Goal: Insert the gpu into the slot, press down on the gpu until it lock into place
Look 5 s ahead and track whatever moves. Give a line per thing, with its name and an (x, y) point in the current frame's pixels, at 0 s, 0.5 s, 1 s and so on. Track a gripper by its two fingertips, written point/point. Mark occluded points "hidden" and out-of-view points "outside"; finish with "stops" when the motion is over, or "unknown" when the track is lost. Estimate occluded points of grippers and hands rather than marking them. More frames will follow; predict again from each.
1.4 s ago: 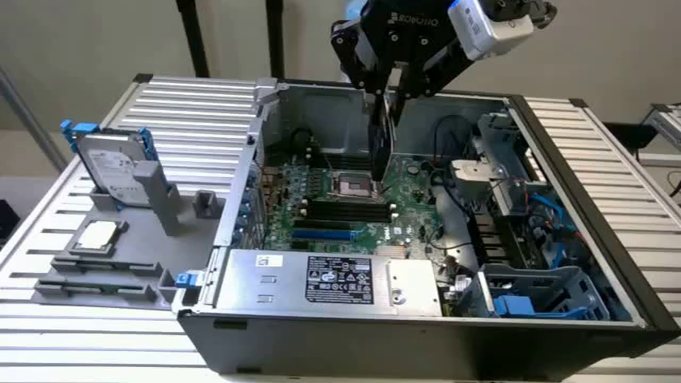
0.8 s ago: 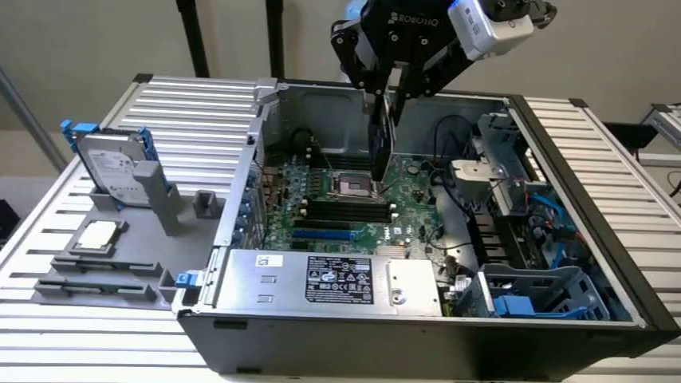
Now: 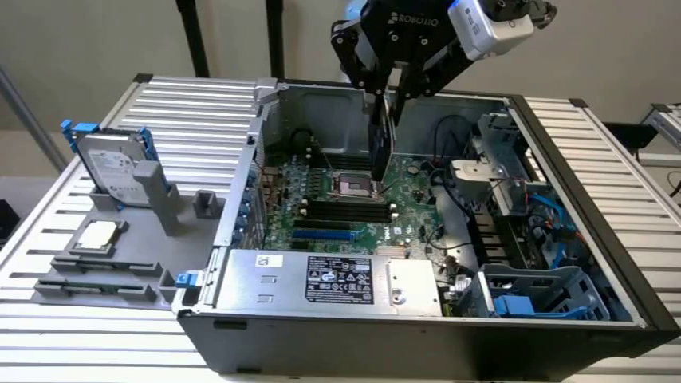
graphics card: (381, 128) (379, 128) (378, 128) (377, 128) (375, 127) (372, 127) (370, 126) (367, 125) (365, 124) stops

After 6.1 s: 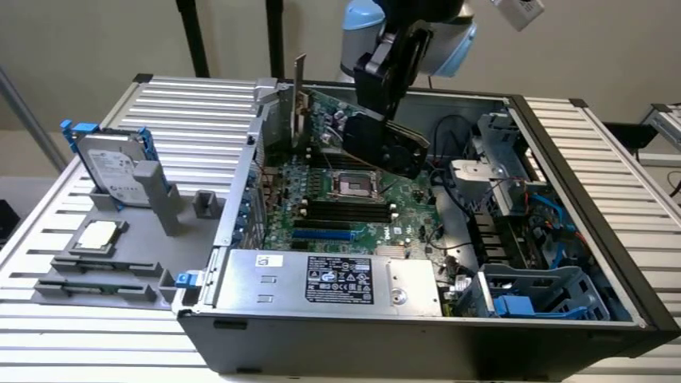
graphics card: (360, 132) (359, 135) (358, 138) (357, 142) (356, 145) (356, 148) (356, 149) (352, 153) (346, 159) (342, 164) (339, 169)
gripper: (379, 124)/(373, 131) (378, 125)/(374, 133) (378, 128)/(374, 136) (377, 131)/(375, 139) (377, 133)/(376, 142) (376, 136)/(376, 145) (375, 135)/(376, 144) (370, 139)/(371, 148) (365, 145)/(366, 154) (362, 150)/(363, 160) (358, 156)/(358, 165)

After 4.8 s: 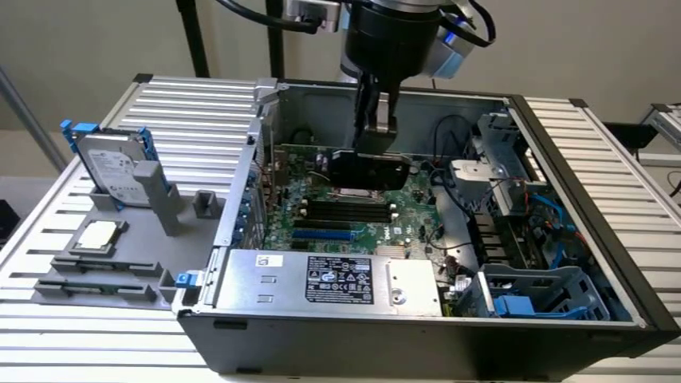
graphics card: (340, 167) (337, 172) (334, 176) (331, 181) (328, 185) (326, 189) (324, 194) (322, 199) (320, 202) (318, 206) (317, 209)
gripper: (359, 154)/(360, 163) (355, 159)/(356, 168) (352, 164)/(353, 173) (350, 167)/(351, 176) (348, 171)/(348, 180) (345, 175)/(345, 184) (342, 180)/(342, 189) (340, 184)/(340, 193) (339, 188)/(339, 197) (338, 192)/(338, 201) (337, 196)/(337, 205)

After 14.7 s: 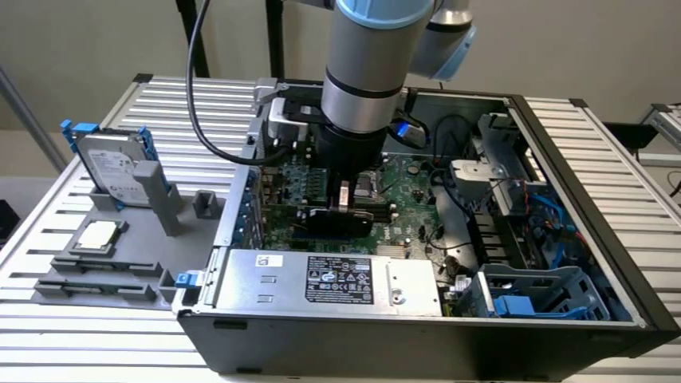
gripper: (333, 210)/(333, 219) (332, 211)/(332, 220) (332, 211)/(332, 220) (333, 204)/(333, 217) (333, 193)/(333, 207) (329, 187)/(329, 198) (322, 191)/(322, 192) (320, 193)/(320, 193) (319, 196)/(319, 196) (317, 199)/(317, 199) (315, 202)/(315, 203)

